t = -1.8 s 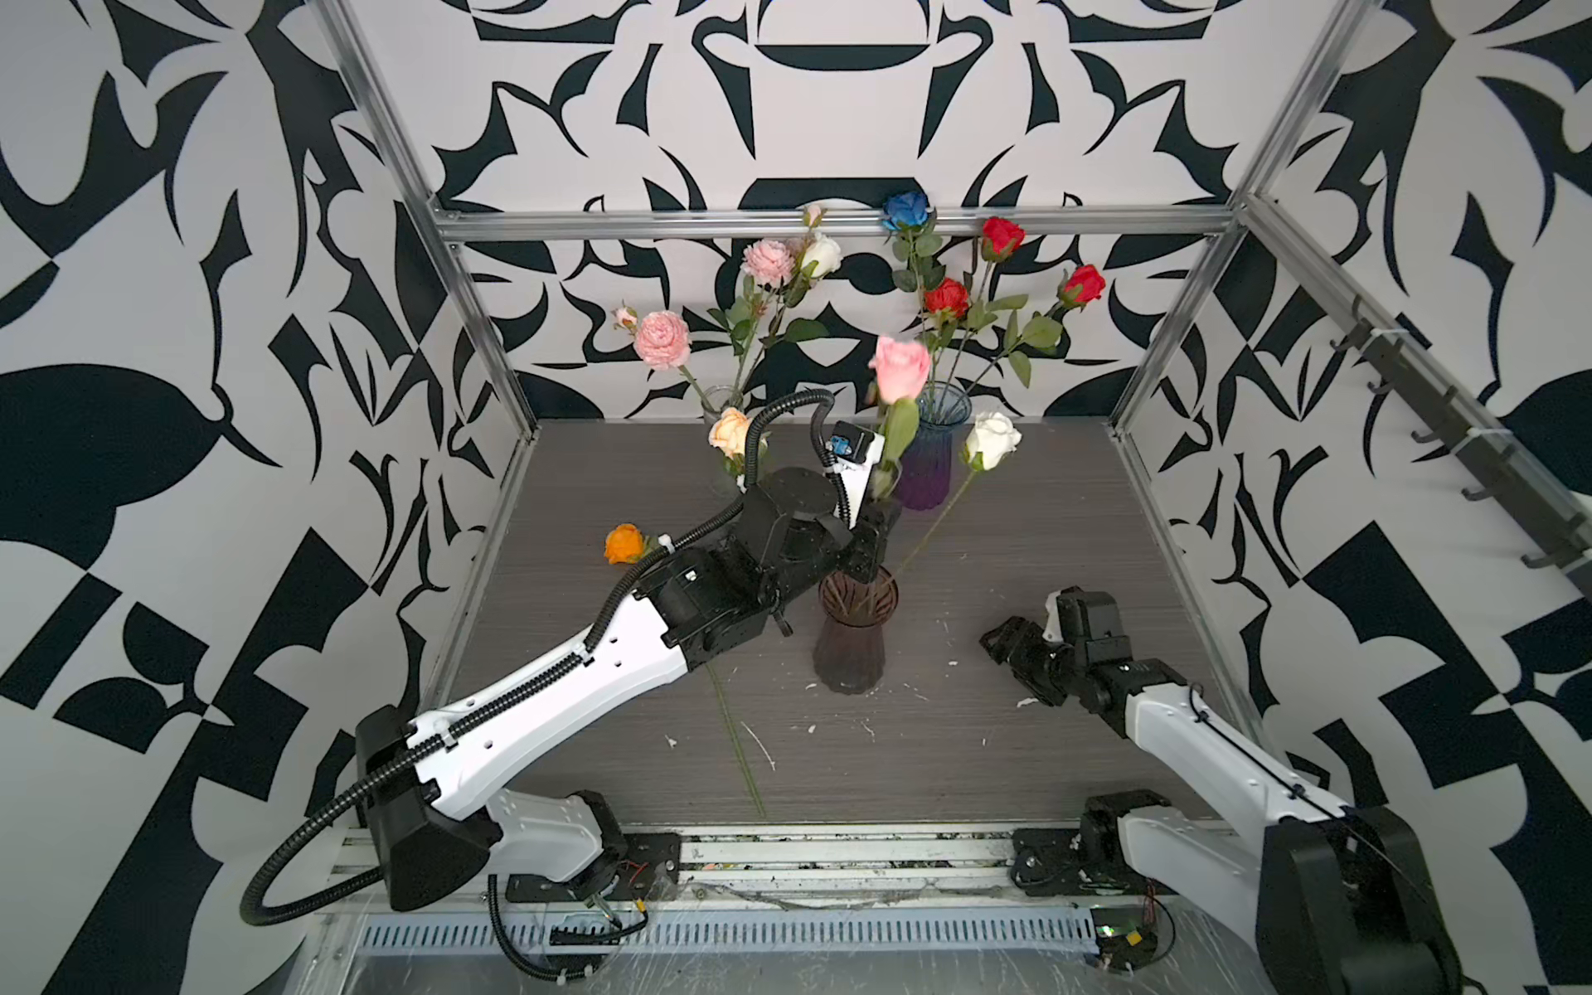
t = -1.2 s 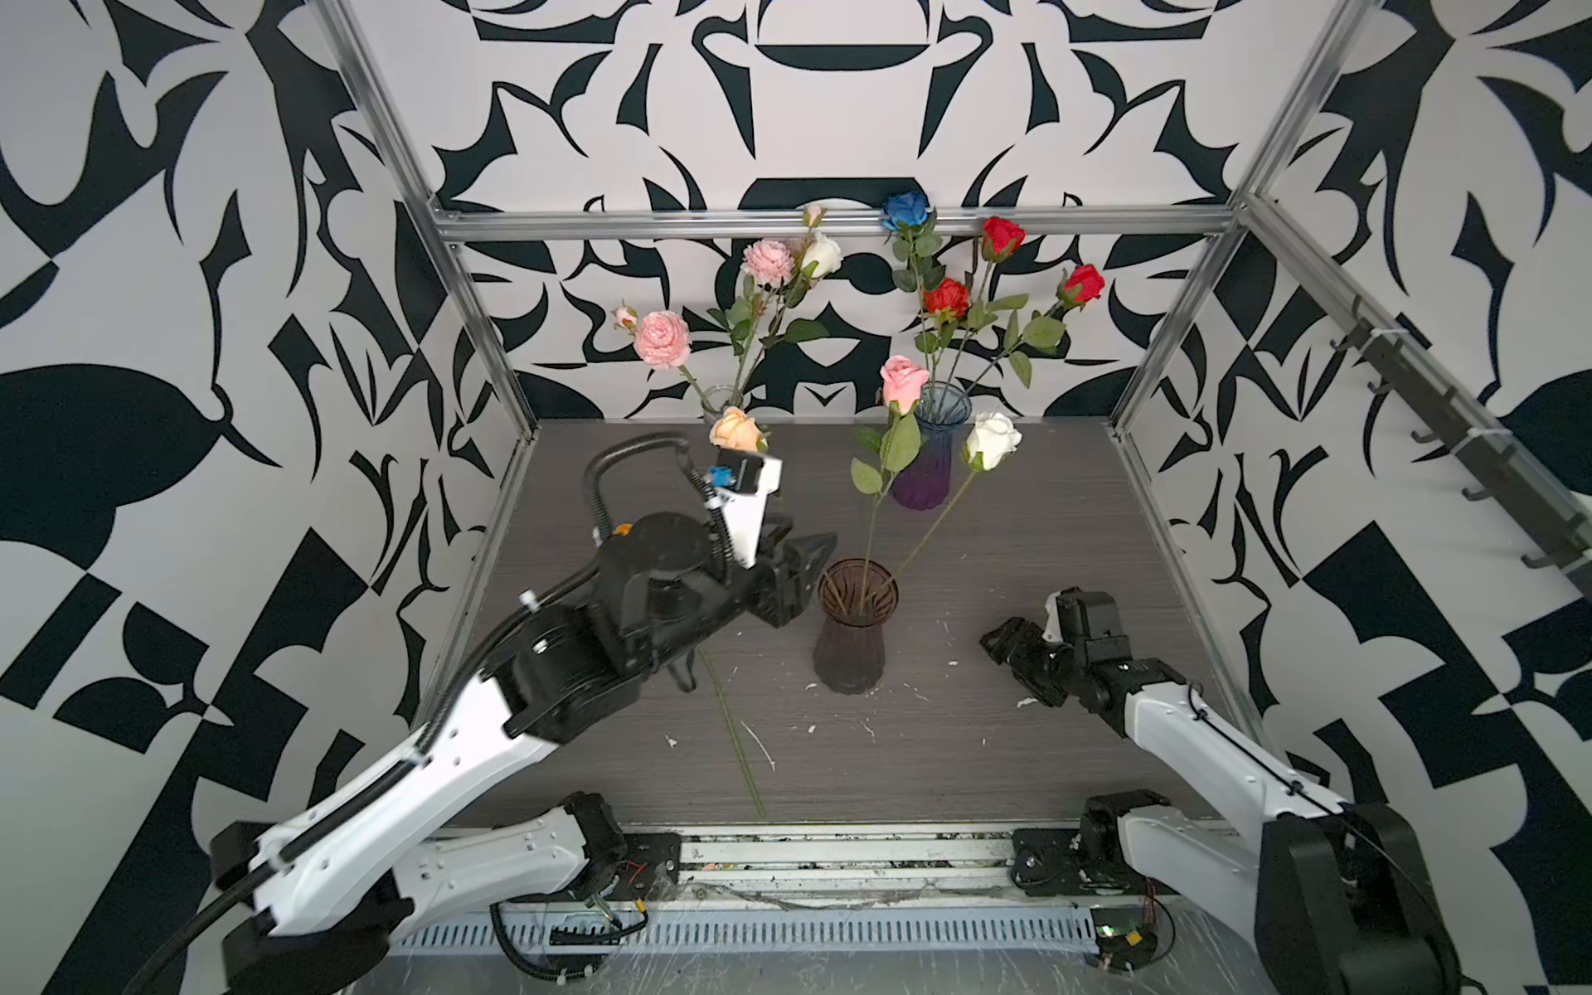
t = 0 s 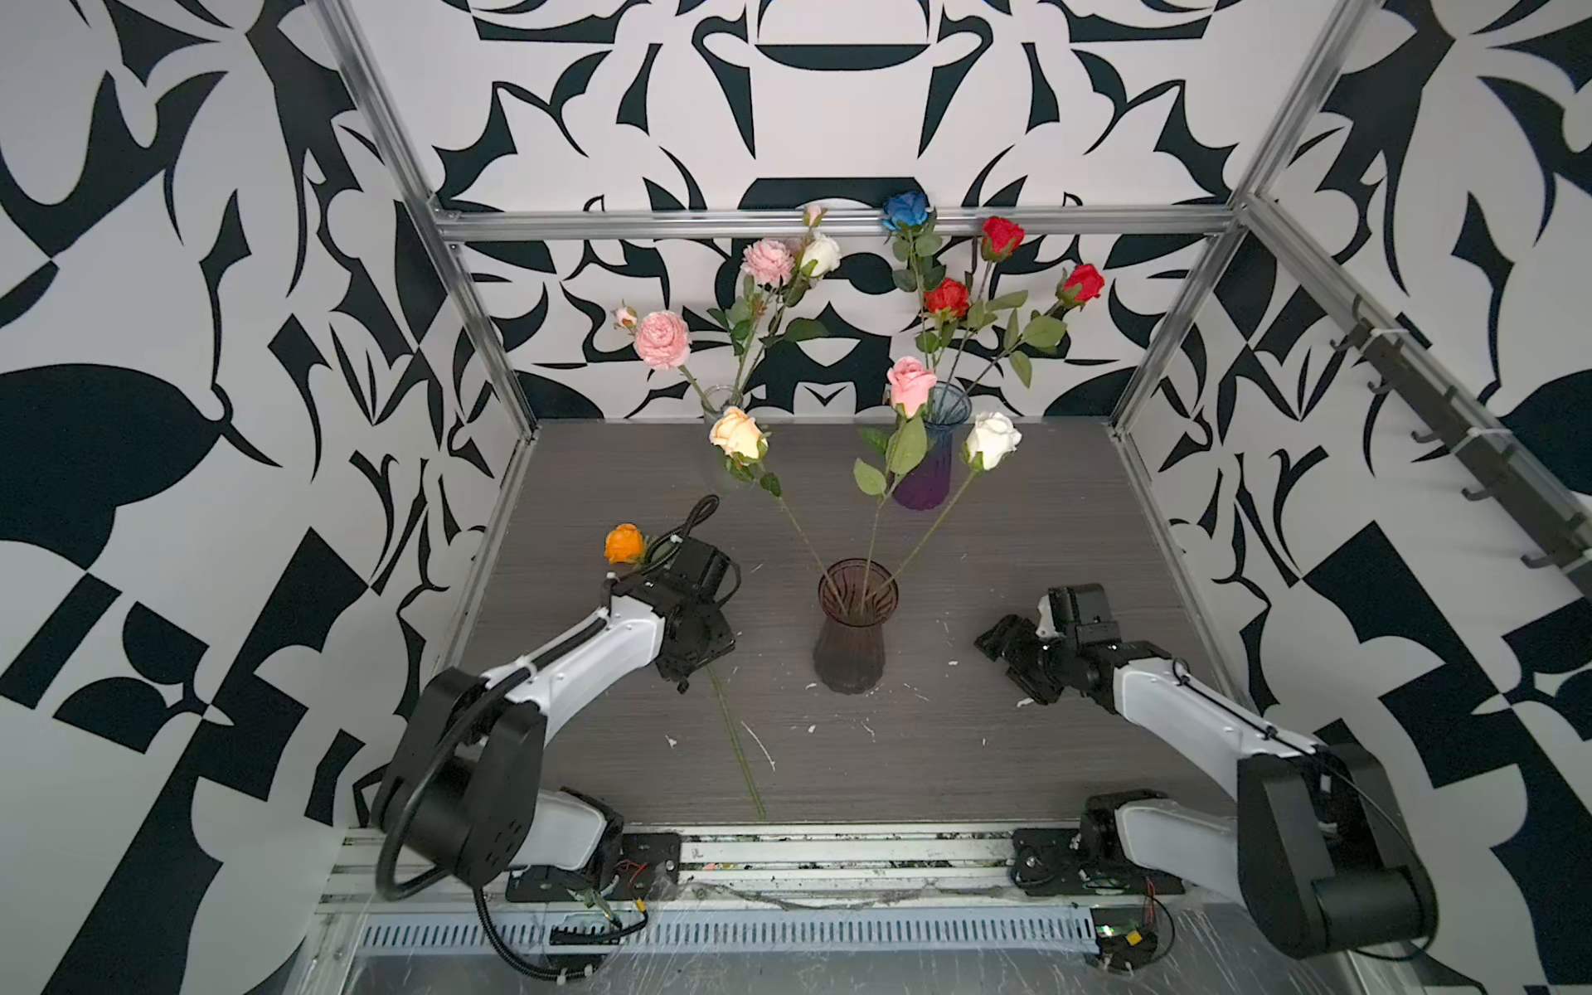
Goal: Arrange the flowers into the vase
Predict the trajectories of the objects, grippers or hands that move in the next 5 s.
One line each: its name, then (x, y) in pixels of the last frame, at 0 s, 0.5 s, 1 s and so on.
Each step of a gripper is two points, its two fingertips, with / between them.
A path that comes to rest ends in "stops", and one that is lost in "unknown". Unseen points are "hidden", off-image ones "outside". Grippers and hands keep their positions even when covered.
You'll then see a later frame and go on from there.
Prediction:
orange-yellow rose: (684, 644) (684, 644) (639, 590) (621, 411) (694, 276) (811, 296) (854, 364) (841, 429) (821, 469) (823, 465) (831, 478)
robot's left gripper: (691, 660)/(720, 644) (689, 653)/(704, 646) (658, 587)/(660, 585) (631, 432)/(633, 431) (757, 376)/(759, 378) (848, 397)/(849, 400) (879, 463)/(881, 465) (861, 491)/(863, 493) (840, 488)/(860, 501) (848, 470)/(867, 481) (846, 487)/(860, 497)

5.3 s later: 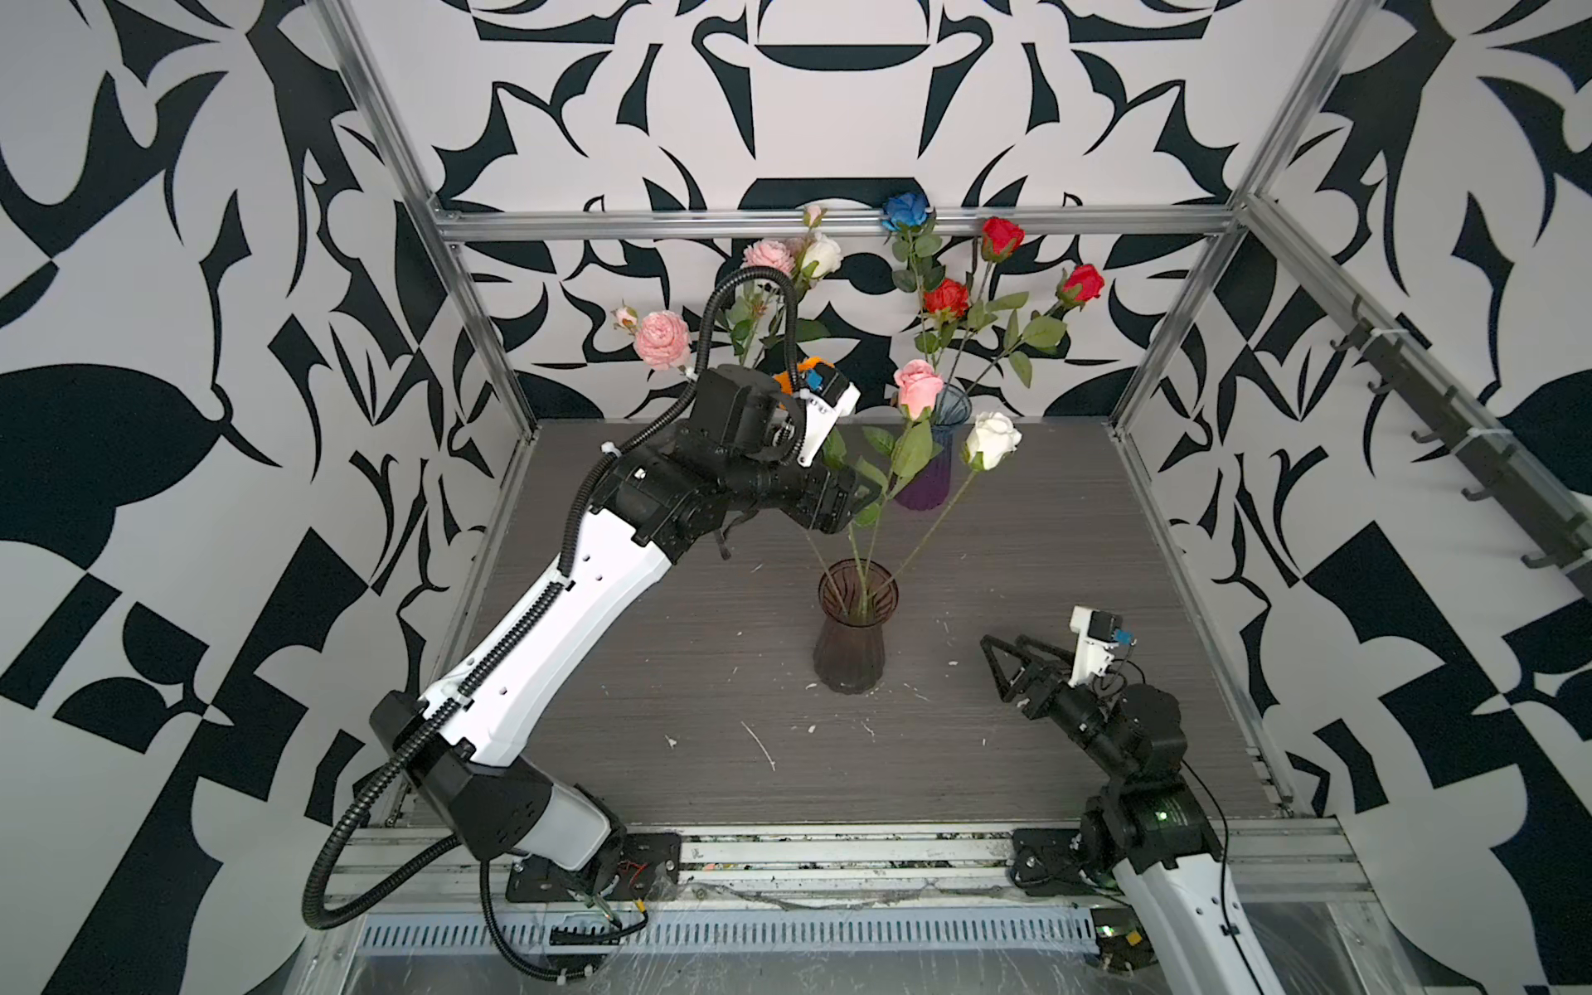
orange-yellow rose: (838, 475) (846, 473) (837, 475) (834, 475) (833, 475) (838, 468) (843, 459) (843, 455) (843, 455) (843, 451) (844, 435)
pink rose: (893, 483) (893, 483) (887, 481) (884, 480) (883, 480) (885, 474) (887, 466) (888, 463) (888, 462) (890, 459) (891, 442)
brown glass vase: (853, 627) (853, 627) (853, 627) (853, 627) (853, 627) (853, 620) (853, 611) (853, 607) (853, 606) (849, 601) (847, 582)
robot's left gripper: (835, 463)/(879, 492) (808, 424)/(872, 451) (706, 426)/(782, 478) (753, 612)/(791, 650) (817, 664)/(862, 720) (820, 645)/(885, 671) (797, 650)/(857, 652) (819, 639)/(879, 651) (807, 629)/(862, 655) (811, 616)/(863, 646) (807, 603)/(857, 629)
robot's right gripper: (983, 640)/(1015, 641) (984, 640)/(1016, 641) (982, 641)/(1015, 645) (972, 656)/(1008, 668) (976, 648)/(1011, 656) (975, 649)/(1011, 657) (975, 649)/(1011, 657) (969, 655)/(1006, 663) (888, 667)/(923, 645) (860, 637)/(891, 616) (850, 620)/(879, 601)

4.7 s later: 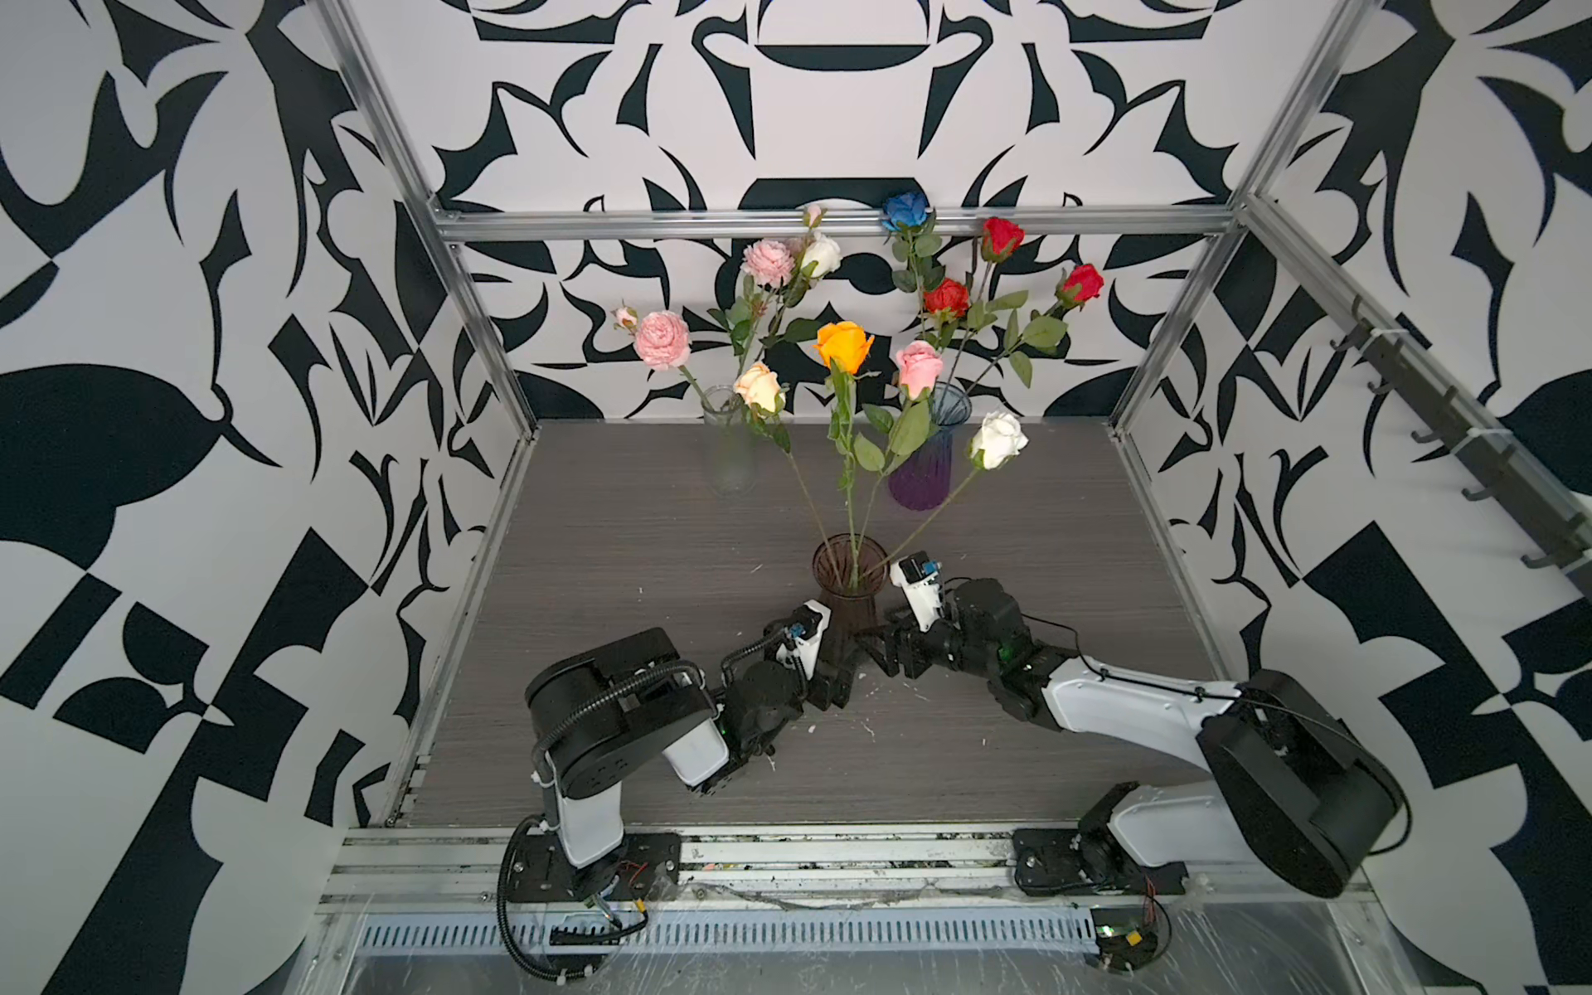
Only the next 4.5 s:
orange-yellow rose: (843, 450) (845, 428) (850, 410) stops
pink rose: (891, 458) (891, 433) (893, 417) stops
brown glass vase: (848, 599) (846, 573) (848, 554) stops
robot's left gripper: (810, 614)/(861, 643) (810, 596)/(859, 621) (812, 579)/(860, 599) (808, 576)/(855, 595) (785, 579)/(835, 601) (733, 555)/(798, 577) (640, 543)/(712, 553) (610, 572)/(677, 573) (601, 567)/(665, 565) (597, 559)/(659, 555)
robot's right gripper: (855, 633)/(885, 612) (852, 610)/(881, 593) (854, 590)/(882, 576) (853, 587)/(881, 573) (883, 579)/(914, 561) (984, 594)/(1040, 586) (1022, 614)/(1093, 615) (1008, 595)/(1072, 594) (1017, 570)/(1082, 577) (1018, 569)/(1082, 576)

